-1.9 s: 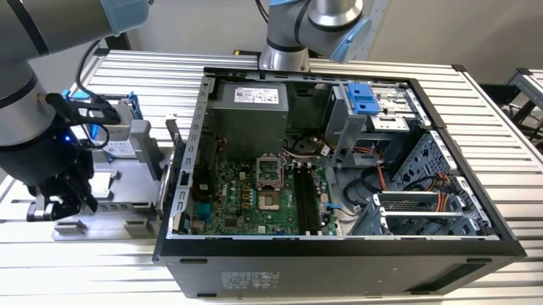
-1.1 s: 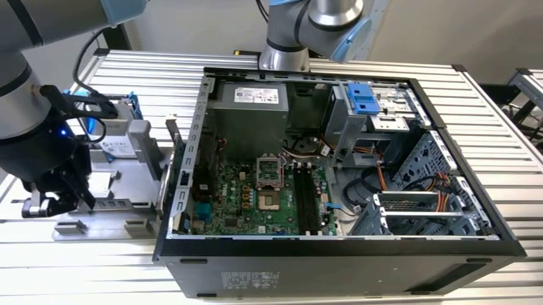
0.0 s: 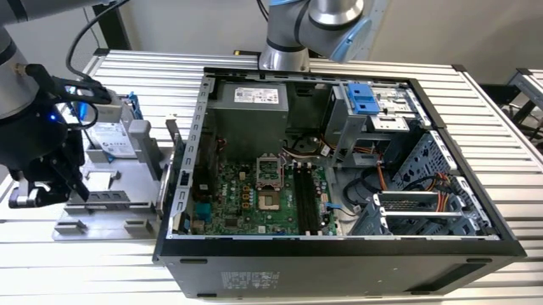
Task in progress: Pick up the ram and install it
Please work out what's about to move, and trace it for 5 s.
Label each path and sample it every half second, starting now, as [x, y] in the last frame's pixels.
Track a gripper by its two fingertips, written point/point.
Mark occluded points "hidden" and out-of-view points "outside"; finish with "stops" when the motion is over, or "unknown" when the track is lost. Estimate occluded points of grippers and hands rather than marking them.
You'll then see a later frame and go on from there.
RAM stick: [78, 197] [75, 192] [71, 187] [68, 182] [64, 177] [59, 173] [55, 169] [51, 165] [47, 161] [43, 157] [39, 152]
gripper: [80, 197]/[80, 197] [77, 193]/[77, 193] [73, 188]/[73, 188] [68, 183]/[68, 183] [65, 178]/[65, 178] [61, 173]/[61, 173] [57, 169]/[57, 169] [54, 165]/[54, 165] [51, 161]/[51, 161] [47, 157]/[47, 157] [44, 152]/[44, 152]

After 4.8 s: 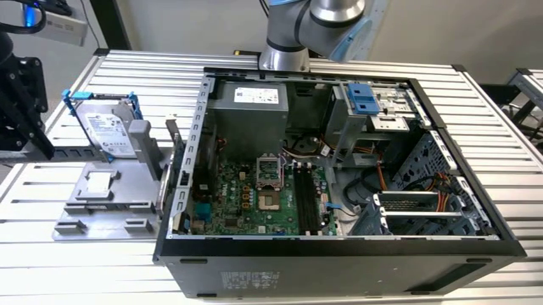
RAM stick: [41, 154] [36, 149] [36, 146] [45, 145] [53, 145] [62, 144] [71, 144] [84, 144] [97, 144] [110, 144] [124, 145]
gripper: [45, 154]/[45, 154] [41, 149]/[41, 149] [38, 145]/[38, 145] [40, 143]/[40, 143] [50, 143]/[50, 143] [63, 143]/[63, 143] [76, 143]/[76, 143] [89, 144]/[89, 144] [102, 144]/[102, 144] [116, 144]/[116, 144] [130, 144]/[130, 144]

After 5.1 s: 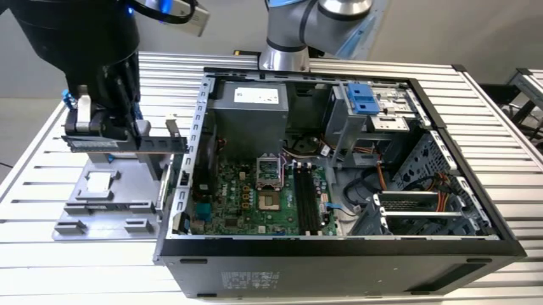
RAM stick: [126, 145] [140, 145] [154, 145] [168, 145] [179, 145] [186, 146] [191, 146] [193, 148] [194, 150] [195, 152] [201, 154]
gripper: [132, 144]/[132, 144] [147, 145]/[147, 145] [161, 145]/[161, 145] [175, 145]/[175, 145] [187, 145]/[187, 145] [192, 146]/[192, 146] [197, 147]/[197, 147] [198, 147]/[198, 147] [198, 149]/[198, 149] [200, 152]/[200, 152] [204, 154]/[204, 154]

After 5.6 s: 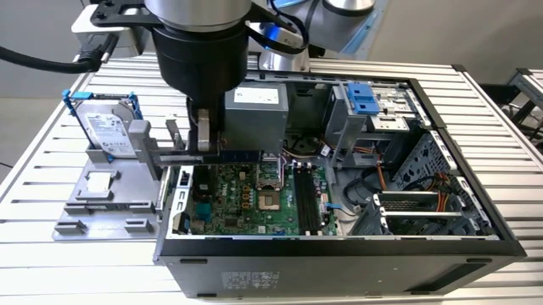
RAM stick: [208, 158] [222, 158] [240, 158] [249, 158] [256, 158] [269, 158] [283, 158] [296, 158] [308, 158] [314, 157] [320, 156]
gripper: [213, 158]/[213, 158] [226, 159]/[226, 159] [244, 159]/[244, 159] [259, 159]/[259, 159] [259, 159]/[259, 159] [269, 159]/[269, 159] [283, 159]/[283, 159] [297, 159]/[297, 159] [312, 160]/[312, 160] [320, 159]/[320, 159] [323, 157]/[323, 157]

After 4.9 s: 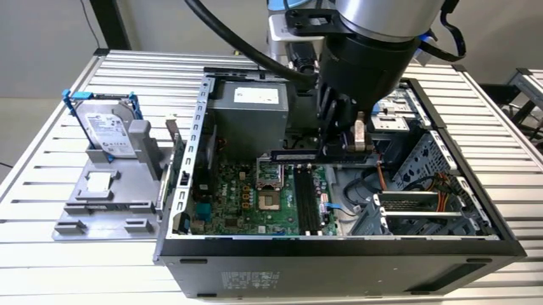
RAM stick: [320, 157] [322, 154] [324, 150] [325, 146] [326, 143] [327, 140] [327, 139] [327, 137] [328, 135] [329, 132] [330, 128]
gripper: [322, 158]/[322, 158] [324, 155]/[324, 155] [326, 151]/[326, 151] [327, 148]/[327, 148] [328, 144]/[328, 144] [329, 141]/[329, 141] [329, 141]/[329, 141] [329, 140]/[329, 140] [328, 137]/[328, 137] [328, 133]/[328, 133] [329, 130]/[329, 130]

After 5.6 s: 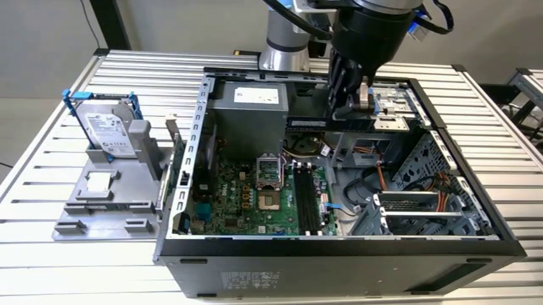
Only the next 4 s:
gripper: [331, 126]/[331, 126] [333, 123]/[333, 123] [335, 119]/[335, 119] [335, 118]/[335, 118] [336, 117]/[336, 117] [337, 116]/[337, 116] [337, 116]/[337, 116] [338, 118]/[338, 118] [339, 123]/[339, 123]

